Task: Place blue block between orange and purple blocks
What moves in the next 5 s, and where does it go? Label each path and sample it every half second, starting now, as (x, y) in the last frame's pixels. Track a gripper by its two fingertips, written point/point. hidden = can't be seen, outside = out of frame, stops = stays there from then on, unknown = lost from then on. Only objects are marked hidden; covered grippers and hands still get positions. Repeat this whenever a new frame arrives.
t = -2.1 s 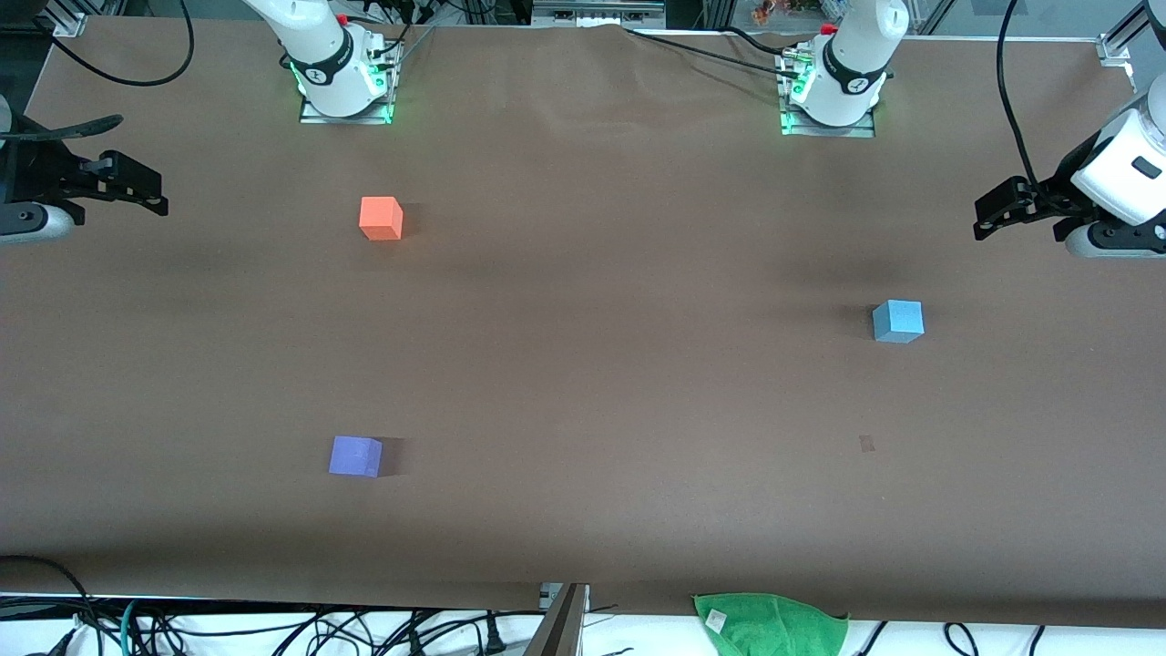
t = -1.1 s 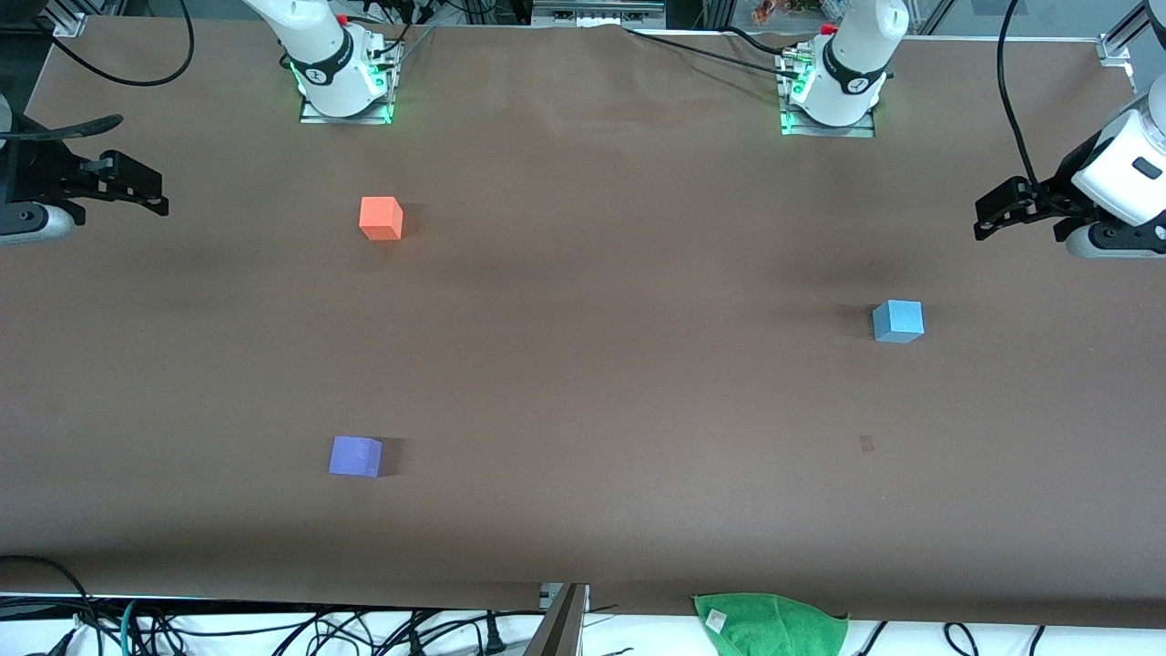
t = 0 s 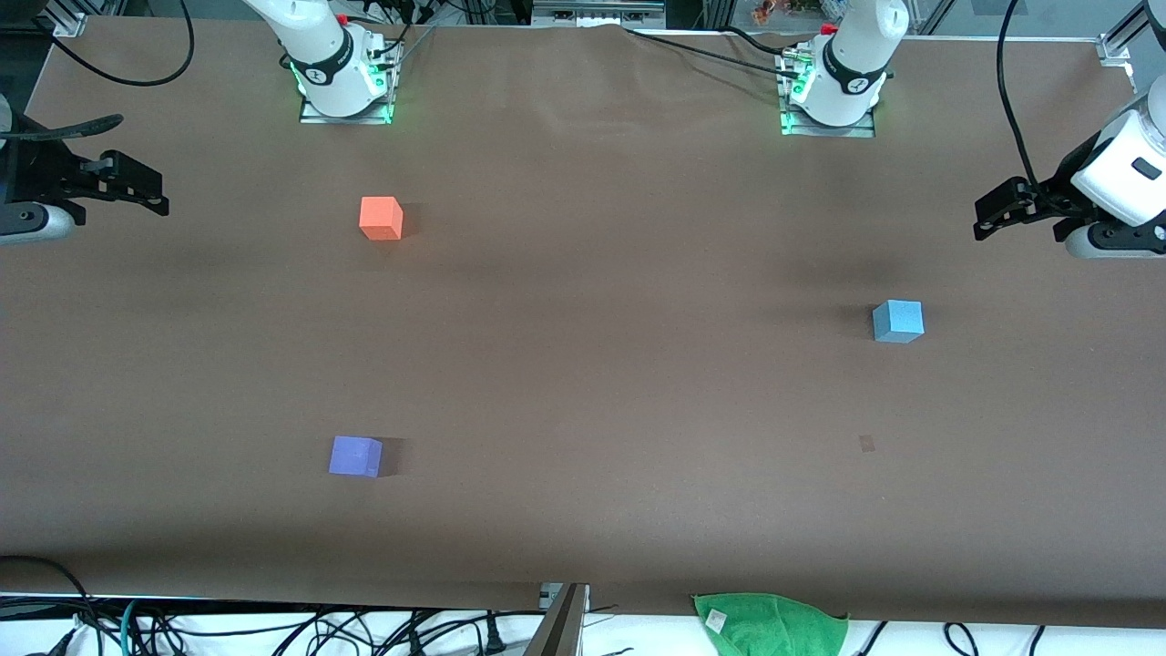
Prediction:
light blue block: (898, 321) (898, 321) (898, 321) (898, 321) (898, 321) (897, 321) (901, 324) (909, 330) (865, 331) (800, 328) hidden
robot's left gripper: (979, 233)/(1051, 233) (969, 226)/(1040, 226) (961, 270)/(1023, 275) (916, 302)/(969, 308) (889, 307)/(938, 313) (875, 316)/(921, 322) (880, 319)/(908, 322) (891, 327)/(920, 331) (904, 330)/(937, 335) (750, 316)/(783, 319) (618, 314)/(648, 316)

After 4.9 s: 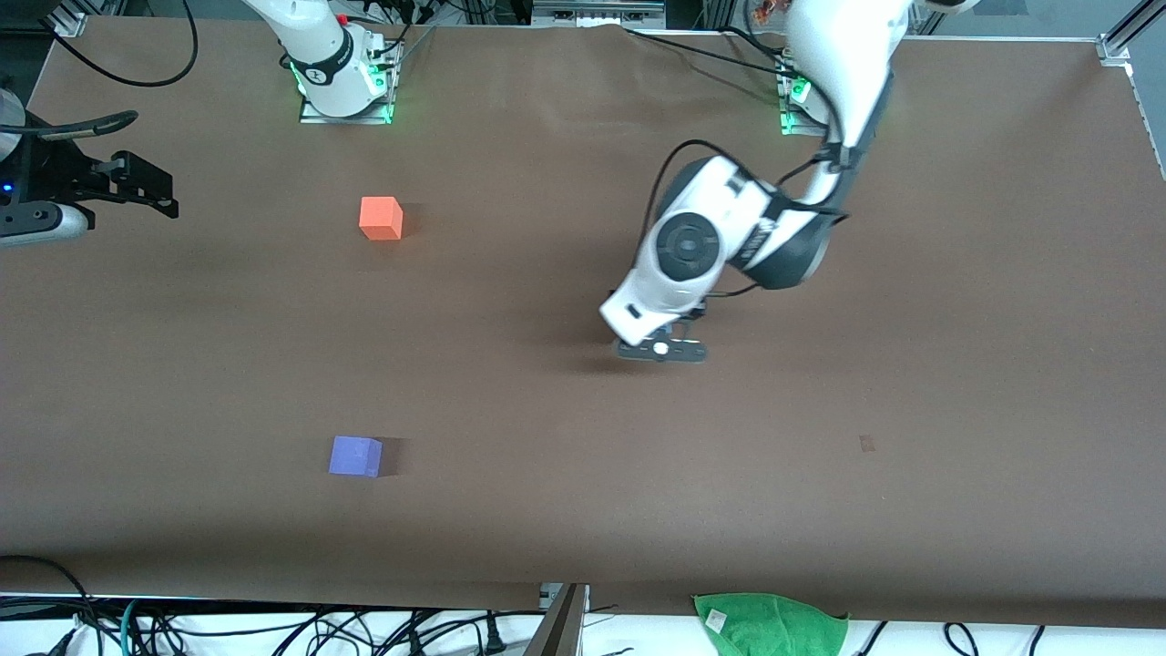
robot's left gripper: (634, 313)/(666, 315) (581, 319)/(609, 321) (568, 317)/(609, 320) (576, 301)/(629, 302) (736, 279)/(801, 280) (906, 253)/(979, 255) (965, 245)/(1041, 248) (982, 231)/(1056, 232) (962, 228)/(1036, 231) stops
robot's right gripper: (95, 221)/(172, 211) (95, 221)/(172, 212) (95, 222)/(171, 212) (97, 225)/(173, 216) (128, 255)/(199, 245) (156, 272)/(223, 261) (232, 272)/(299, 262) (394, 277)/(458, 268) (508, 292)/(564, 290) (548, 307)/(599, 310) (567, 315)/(616, 319)

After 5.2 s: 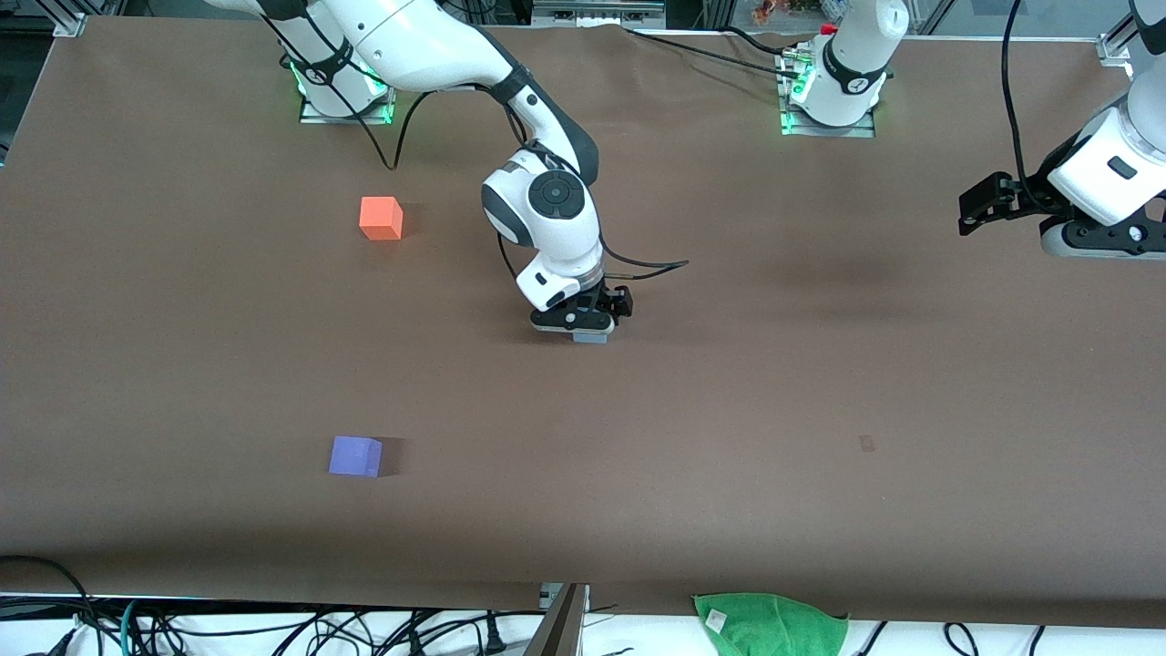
light blue block: (590, 321) (590, 321) (590, 321) (578, 328) (520, 335) (415, 343) (349, 336) (361, 328) stops
robot's right gripper: (566, 319)/(614, 323) (567, 324)/(614, 326) (567, 330)/(606, 332) (571, 341)/(600, 342) (500, 345)/(532, 347) (387, 350)/(421, 351) (330, 346)/(361, 347) (344, 337)/(373, 337) (348, 335)/(378, 336) (328, 336)/(374, 338) (278, 330)/(334, 325)

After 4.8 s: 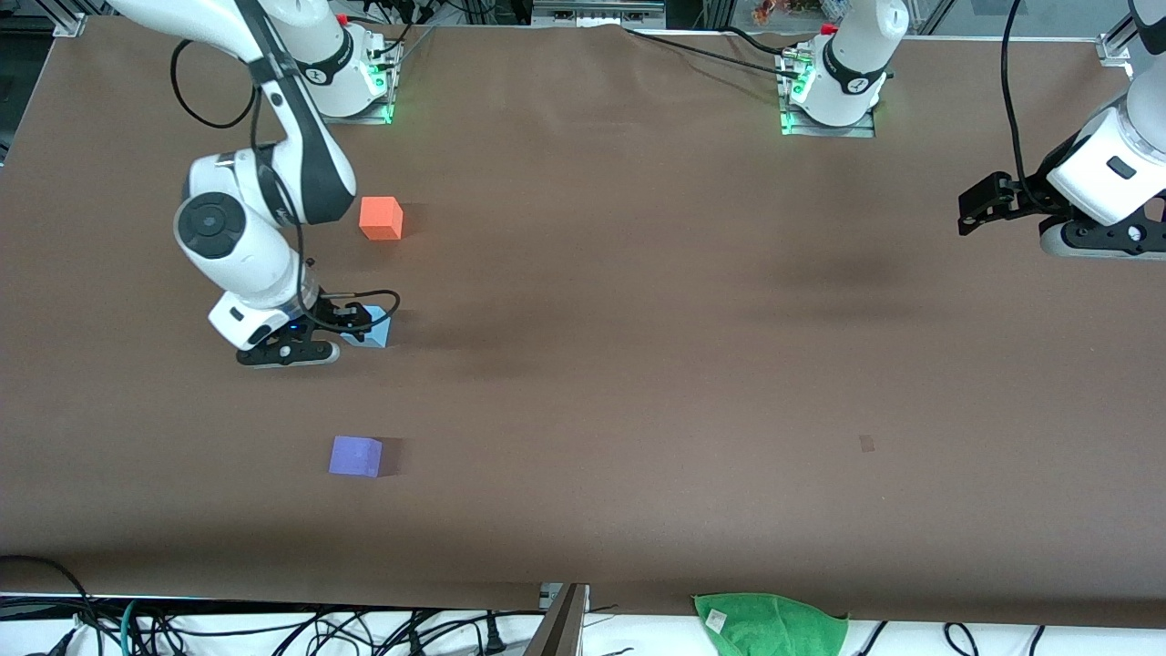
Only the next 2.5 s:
robot's right gripper: (306, 340)/(357, 337) (250, 315)/(311, 308) (210, 288)/(281, 277) (198, 266)/(272, 255) (116, 244)/(197, 240) (110, 218)/(185, 216)

